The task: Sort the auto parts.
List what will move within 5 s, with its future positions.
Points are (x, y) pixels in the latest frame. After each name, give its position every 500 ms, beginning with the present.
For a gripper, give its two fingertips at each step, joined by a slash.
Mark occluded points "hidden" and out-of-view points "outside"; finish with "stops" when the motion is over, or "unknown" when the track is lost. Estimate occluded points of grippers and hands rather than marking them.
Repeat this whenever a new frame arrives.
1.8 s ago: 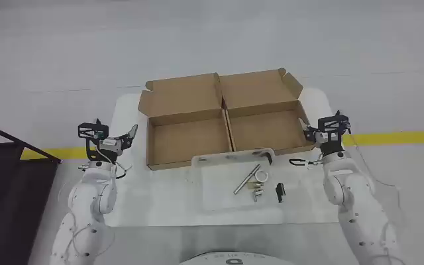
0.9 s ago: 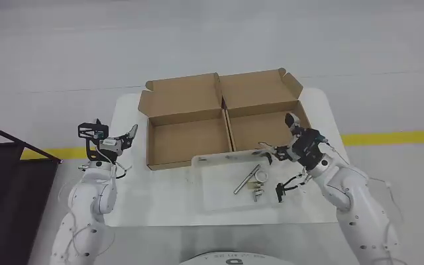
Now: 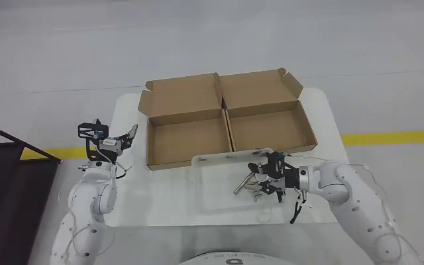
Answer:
brass fitting: (255, 185) (255, 185) (255, 185) (255, 185) (254, 184) (253, 182) (251, 180) (251, 183) (253, 182) (242, 173) (230, 162)
long metal rod: (247, 179) (247, 179) (247, 179) (247, 179) (246, 178) (243, 177) (241, 176) stops
robot's right gripper: (246, 191)/(248, 165) (254, 189)/(257, 168) (251, 184)/(255, 167) (248, 192)/(251, 177) (248, 189)/(251, 175) (244, 184)/(246, 178) (240, 171)/(240, 171) (243, 189)/(245, 173) (244, 187)/(246, 173) (238, 176)/(238, 174) (227, 166)/(227, 163)

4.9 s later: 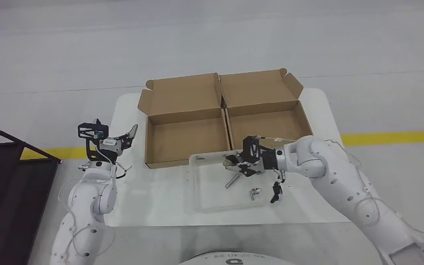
brass fitting: (230, 163) (231, 160) (231, 158) (231, 158) (231, 158) (231, 158) (231, 158) (230, 157) (223, 150) (230, 140) (236, 131)
robot's right gripper: (226, 167)/(226, 164) (232, 163)/(232, 160) (232, 163)/(232, 160) (232, 163)/(232, 160) (232, 163)/(232, 160) (232, 163)/(232, 160) (232, 163)/(232, 160) (230, 162)/(230, 159) (221, 148)/(220, 145) (235, 128)/(232, 126) (238, 122)/(237, 120)

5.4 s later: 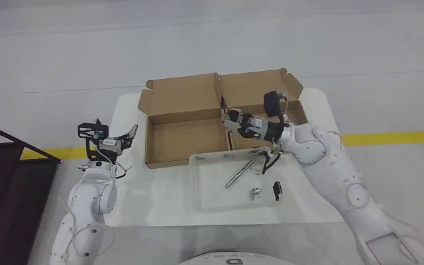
brass fitting: (227, 123) (226, 123) (216, 122) (208, 126) (202, 131) (196, 134) stops
robot's left gripper: (95, 121)/(138, 126) (95, 121)/(138, 126) (95, 121)/(138, 126) (95, 121)/(138, 126) (95, 121)/(138, 126) (95, 121)/(138, 126) (95, 121)/(138, 126) (105, 118)/(149, 128) (143, 128)/(181, 155) (209, 150)/(225, 193) (227, 155)/(237, 196)
robot's right gripper: (223, 121)/(224, 118) (222, 120)/(223, 118) (213, 118)/(214, 117) (201, 124)/(208, 118) (193, 124)/(206, 106) (226, 129)/(218, 98) (275, 124)/(271, 95) (278, 125)/(274, 96) stops

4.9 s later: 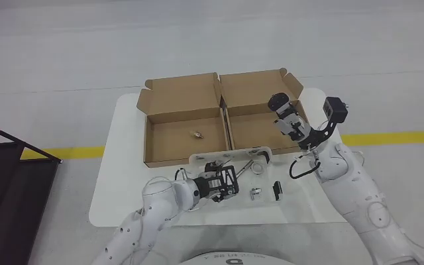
long metal rod: (239, 174) (239, 174) (239, 174) (239, 174) (239, 172) (239, 170) (246, 184) (246, 184) (246, 183) (246, 182) (245, 179)
white ring: (257, 168) (257, 168) (257, 168) (257, 168) (257, 168) (257, 168) (261, 182) stops
robot's left gripper: (225, 154)/(235, 196) (231, 155)/(242, 190) (237, 160)/(245, 187) (237, 160)/(244, 181) (235, 164)/(239, 176) (236, 167)/(236, 167) (231, 167)/(232, 167) (238, 172)/(242, 191) (243, 176)/(246, 192) (241, 170)/(243, 183) (242, 174)/(244, 184)

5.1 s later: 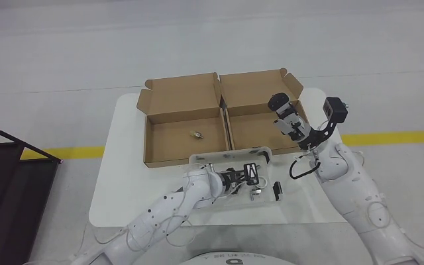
brass fitting: (196, 134) (196, 134) (195, 133) (193, 132) (193, 132) (193, 132) (193, 132) (193, 130) (193, 128) (195, 121) (198, 115)
long metal rod: (245, 178) (244, 177) (233, 156) (223, 169) (222, 163) (223, 178) (224, 193) (224, 196) (225, 191) (225, 184) (225, 181)
white ring: (261, 182) (261, 182) (258, 177) (256, 173) (256, 173) (256, 173) (256, 173) (256, 171) (256, 169) stops
silver elbow fitting: (256, 193) (256, 193) (254, 188) (252, 185) (252, 185) (252, 185) (252, 185) (252, 184) (252, 180) (250, 176) (250, 176)
clear plastic bin with black latch: (233, 179) (233, 179) (231, 176) (229, 174) (229, 174) (229, 174) (229, 174) (229, 172) (229, 170) (229, 165) (229, 165)
open cardboard box: (184, 120) (184, 120) (182, 119) (181, 117) (181, 117) (181, 117) (181, 117) (181, 116) (180, 115) stops
open cardboard box: (264, 113) (264, 113) (264, 111) (264, 109) (264, 109) (264, 109) (264, 109) (265, 107) (266, 105) stops
robot's left gripper: (242, 173)/(244, 183) (243, 174)/(243, 174) (228, 156)/(228, 156) (225, 168)/(225, 169) (221, 162)/(222, 163) (222, 159)/(222, 159) (220, 155)/(220, 156) (233, 162)/(238, 194) (237, 157)/(240, 195) (241, 167)/(242, 205) (236, 139)/(246, 184)
robot's right gripper: (278, 125)/(274, 96) (278, 125)/(274, 96) (278, 125)/(274, 96) (267, 129)/(264, 100) (245, 151)/(241, 121) (277, 130)/(259, 111) (270, 134)/(255, 116) (271, 133)/(258, 114) (276, 134)/(263, 115) (276, 134)/(262, 115) (272, 136)/(258, 116)

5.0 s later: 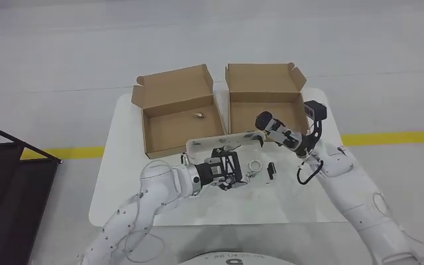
long metal rod: (225, 181) (225, 179) (225, 179) (225, 180) (225, 179) (226, 177) (227, 169) (227, 158) (226, 147) (217, 135) (205, 125)
robot's left gripper: (236, 139)/(246, 184) (236, 134)/(246, 175) (231, 159)/(232, 175) (228, 163)/(229, 185) (228, 165)/(229, 181) (226, 170)/(226, 174) (231, 170)/(231, 171) (237, 159)/(237, 160) (231, 137)/(231, 137) (227, 134)/(227, 134) (205, 112)/(205, 112)

